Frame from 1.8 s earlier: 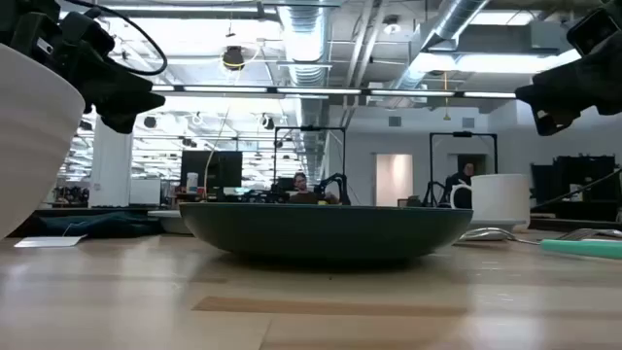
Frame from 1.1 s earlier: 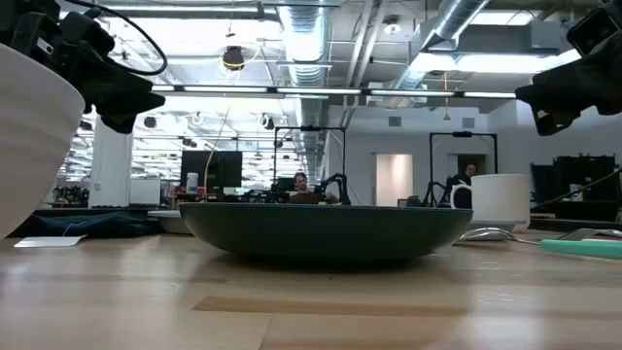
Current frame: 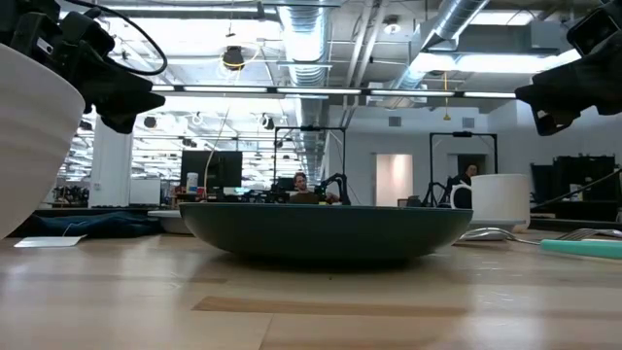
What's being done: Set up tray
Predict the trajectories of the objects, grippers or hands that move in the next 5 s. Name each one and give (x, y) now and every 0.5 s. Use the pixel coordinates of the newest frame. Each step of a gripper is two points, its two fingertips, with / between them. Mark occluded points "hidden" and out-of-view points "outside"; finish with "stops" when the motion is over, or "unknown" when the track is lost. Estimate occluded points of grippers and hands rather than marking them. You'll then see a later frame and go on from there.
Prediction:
robot's left gripper: (162, 100)/(151, 89) (162, 101)/(151, 89) (162, 100)/(151, 89) (162, 99)/(151, 90) (166, 73)/(154, 63) (166, 72)/(154, 59) (165, 53)/(154, 42) (161, 45)/(148, 32) (161, 47)/(148, 32) (164, 48)/(153, 31) (164, 47)/(153, 29)
robot's right gripper: (533, 87)/(518, 98) (533, 87)/(518, 98) (533, 87)/(518, 98) (525, 93)/(511, 98) (528, 22)/(513, 34) (497, 32)/(496, 43) (486, 59)/(491, 66) (490, 98)/(496, 99) (497, 143)/(498, 143) (496, 157)/(497, 157) (491, 153)/(493, 155)

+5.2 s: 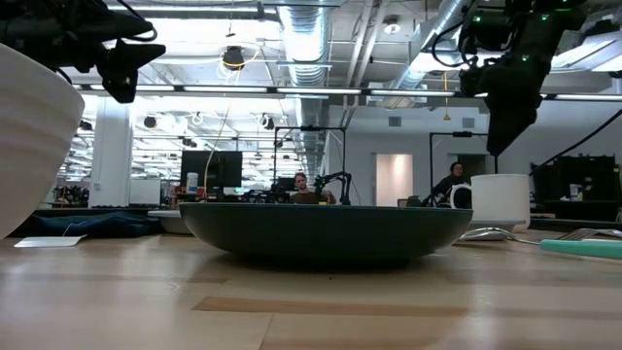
white mug: (497, 201) (497, 201) (497, 201) (497, 201) (497, 201) (511, 200) (464, 157) (365, 112) (308, 66) (297, 57) (307, 60)
robot's left gripper: (164, 47)/(153, 29) (164, 47)/(152, 28) (164, 47)/(152, 28) (164, 47)/(152, 29) (164, 47)/(152, 28) (164, 47)/(152, 28) (166, 48)/(156, 31) (188, 51)/(179, 35) (226, 48)/(221, 34) (260, 52)/(257, 39) (275, 37)/(273, 26)
robot's right gripper: (490, 152)/(494, 156) (490, 152)/(495, 157) (491, 161)/(496, 164) (500, 190)/(501, 188) (501, 190)/(502, 188) (513, 189)/(513, 189) (464, 139)/(464, 139) (372, 95)/(372, 95) (319, 40)/(319, 40) (315, 30)/(315, 30) (325, 35)/(325, 35)

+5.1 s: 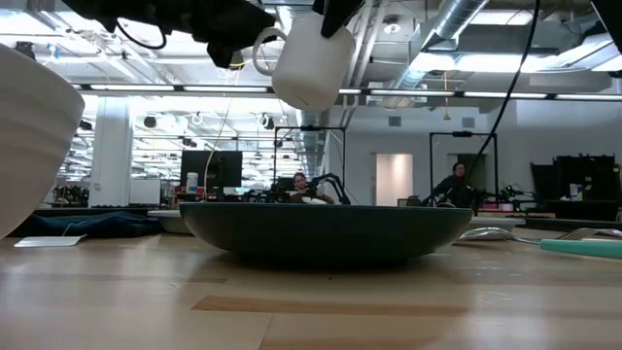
white mug: (309, 61) (308, 61) (307, 68) (300, 89) (287, 108) (274, 110) (256, 130) (252, 151) (248, 171) (246, 184) (246, 188)
robot's left gripper: (274, 31)/(272, 21) (271, 38)/(271, 34) (271, 43)/(271, 40) (268, 56)/(267, 54) (259, 76)/(259, 75) (249, 86)/(248, 85) (226, 105)/(225, 104) (228, 134)/(228, 133) (227, 148)/(226, 148) (226, 164)/(226, 163) (228, 166)/(228, 166)
robot's right gripper: (328, 36)/(328, 36) (327, 35)/(327, 36) (325, 33)/(323, 36) (359, 57)/(358, 62) (401, 0)/(401, 6) (450, 18)/(451, 23) (439, 46)/(442, 50) (450, 56)/(454, 61) (455, 48)/(458, 54) stops

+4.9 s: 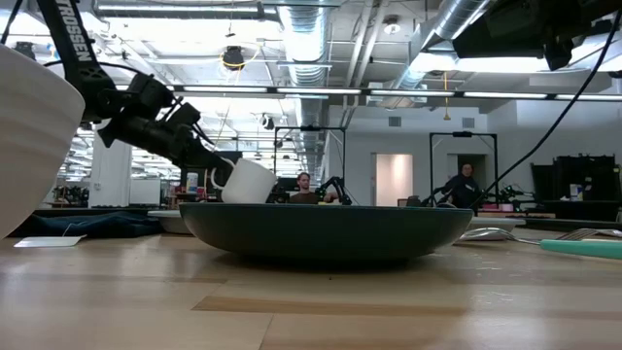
robot's left gripper: (227, 165)/(227, 165) (231, 168)/(231, 168) (228, 175)/(228, 174) (229, 173)/(229, 172) (221, 150)/(222, 147) (217, 83)/(212, 71) (178, 97)/(169, 81) (105, 85)/(71, 58) (89, 76)/(46, 45) (84, 75)/(38, 44) (84, 74)/(38, 43)
robot's right gripper: (455, 48)/(458, 54) (455, 48)/(458, 54) (455, 48)/(458, 54) (455, 48)/(458, 54) (455, 48)/(458, 54) (455, 48)/(458, 53) (456, 51)/(458, 56) (454, 52)/(456, 58) (405, 132)/(407, 139) (411, 196)/(412, 200) (411, 209)/(413, 213)

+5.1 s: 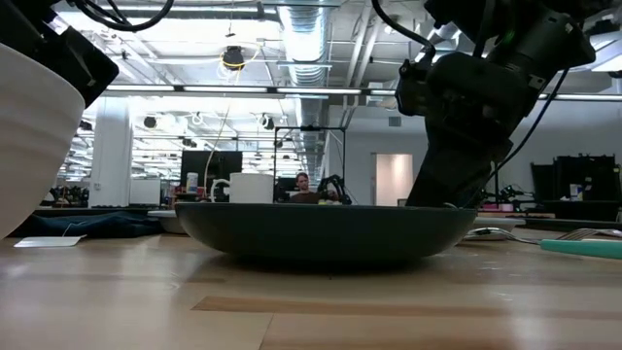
dark green plate: (327, 233) (327, 233) (357, 229) (388, 225) (403, 205) (353, 138) (296, 143) (280, 186) (276, 206) (282, 210) (285, 213)
robot's left gripper: (84, 74)/(38, 43) (84, 74)/(39, 42) (85, 73)/(39, 40) (83, 61)/(34, 24) (83, 62)/(34, 26) (85, 62)/(37, 28) (88, 63)/(41, 29) (88, 64)/(40, 31) (87, 65)/(39, 32) (85, 65)/(38, 30) (63, 95)/(16, 56)
robot's right gripper: (411, 209)/(413, 213) (410, 208)/(412, 212) (410, 209)/(412, 212) (407, 240)/(408, 243) (402, 214)/(402, 214) (373, 167)/(374, 167) (331, 155)/(331, 155) (309, 202)/(309, 202) (317, 205)/(317, 206) (317, 186)/(323, 190) (313, 103)/(318, 108)

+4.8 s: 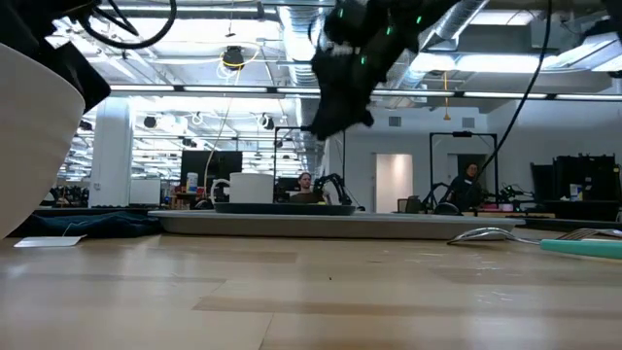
white bowl: (29, 136) (29, 136) (29, 136) (29, 136) (29, 136) (29, 136) (29, 136) (29, 136) (29, 135) (31, 126) (43, 105)
robot's left gripper: (74, 88)/(32, 50) (64, 64)/(14, 20) (68, 96)/(29, 72) (30, 163)/outside (36, 125)/outside (41, 86)/outside (33, 119)/outside (28, 111)/outside (29, 124)/outside (12, 175)/outside outside
robot's right gripper: (313, 132)/(318, 137) (335, 42)/(340, 51) outside outside outside outside outside/(434, 6) stops

